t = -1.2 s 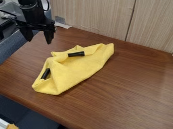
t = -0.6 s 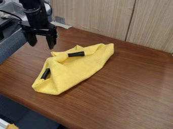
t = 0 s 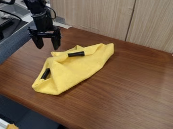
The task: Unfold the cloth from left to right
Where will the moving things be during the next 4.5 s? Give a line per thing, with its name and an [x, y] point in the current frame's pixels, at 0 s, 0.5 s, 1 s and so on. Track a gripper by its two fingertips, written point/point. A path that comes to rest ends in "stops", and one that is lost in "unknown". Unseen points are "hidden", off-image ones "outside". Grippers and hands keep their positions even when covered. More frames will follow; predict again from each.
yellow cloth with black taped corners: [72, 67] [72, 67] [71, 68] [70, 68] [69, 68] [71, 70] [74, 71] [76, 72] stops
black robot gripper: [40, 49]/[56, 50] [46, 53]/[60, 54] [53, 49]/[63, 51] [60, 46]/[67, 47] [67, 42]/[70, 43] [83, 69]/[85, 70] [96, 92]/[98, 94] [99, 98]/[103, 101] [99, 96]/[107, 105] [98, 95]/[112, 109]

